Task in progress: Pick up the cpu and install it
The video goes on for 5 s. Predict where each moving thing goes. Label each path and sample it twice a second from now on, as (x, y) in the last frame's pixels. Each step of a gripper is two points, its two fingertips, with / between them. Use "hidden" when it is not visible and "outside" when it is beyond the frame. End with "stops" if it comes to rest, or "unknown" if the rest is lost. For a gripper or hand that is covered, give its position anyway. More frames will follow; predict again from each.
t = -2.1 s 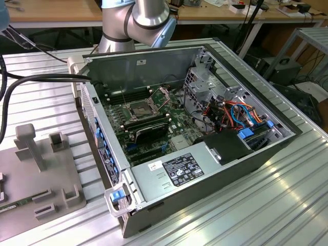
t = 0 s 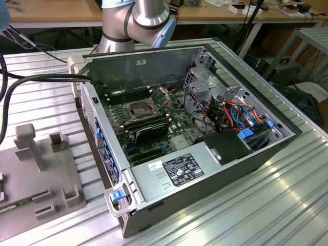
gripper: outside outside outside outside outside outside outside (1, 181)/outside (2, 182)/outside (4, 184)/outside (5, 185)/outside

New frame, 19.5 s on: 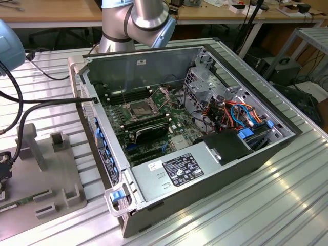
gripper: (4, 184)/outside (3, 184)/outside (2, 183)/outside outside outside outside outside outside outside outside outside

